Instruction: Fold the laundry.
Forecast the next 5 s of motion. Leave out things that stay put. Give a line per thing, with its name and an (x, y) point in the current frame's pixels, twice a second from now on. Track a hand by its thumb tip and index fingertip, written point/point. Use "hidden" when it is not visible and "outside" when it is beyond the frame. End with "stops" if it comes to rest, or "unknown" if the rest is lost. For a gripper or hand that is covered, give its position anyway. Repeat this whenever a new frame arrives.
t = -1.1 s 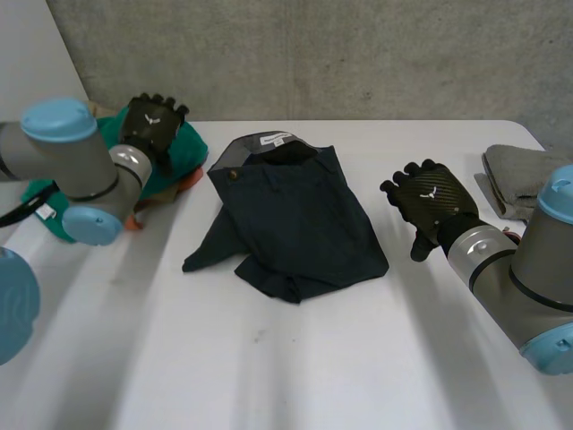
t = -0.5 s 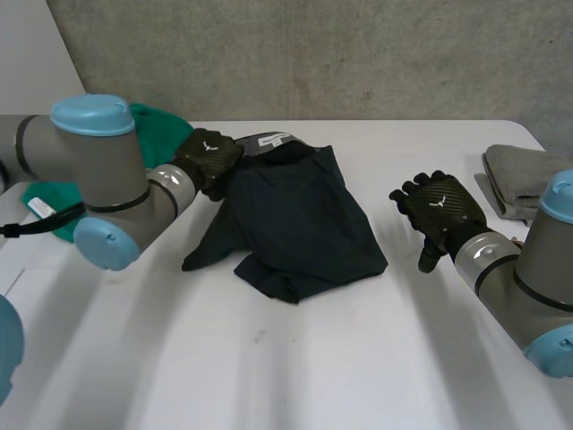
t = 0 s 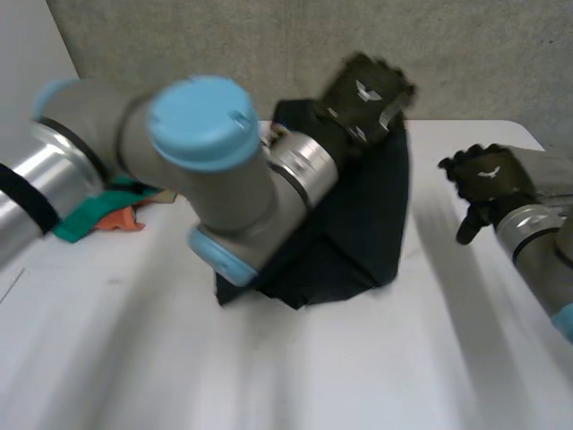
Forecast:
dark navy shorts: (318, 211) (354, 255) (345, 186) (336, 118) (325, 78) (317, 229) (312, 206) (299, 123) (295, 202) (302, 240) (301, 240)
left robot hand: (391, 124)/(412, 92) (349, 177)/(409, 81) outside outside outside (245, 248)/(261, 224) (193, 204)/(207, 179) (124, 42)/(132, 18) (186, 52)/(191, 25) (214, 171)/(225, 87) (258, 379)/(284, 301)
right robot hand: (462, 239)/(441, 165) (507, 202)/(488, 123) outside outside outside (412, 247)/(396, 222) (427, 217)/(411, 190) (446, 74)/(432, 41) (416, 85)/(405, 60) (406, 182)/(388, 110) (429, 287)/(393, 231)

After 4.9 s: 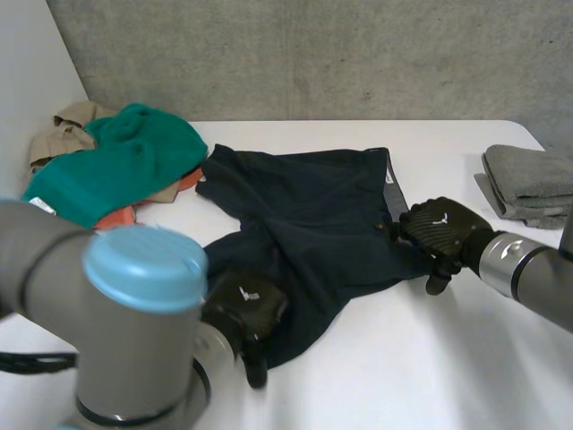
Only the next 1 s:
dark navy shorts: (302, 240) (298, 238) (313, 235)
left robot hand: (257, 383)/(285, 300) (263, 362)/(283, 303) (239, 318)/(256, 269)
right robot hand: (433, 289)/(394, 229) (411, 277)/(387, 236) (432, 267)/(409, 232)

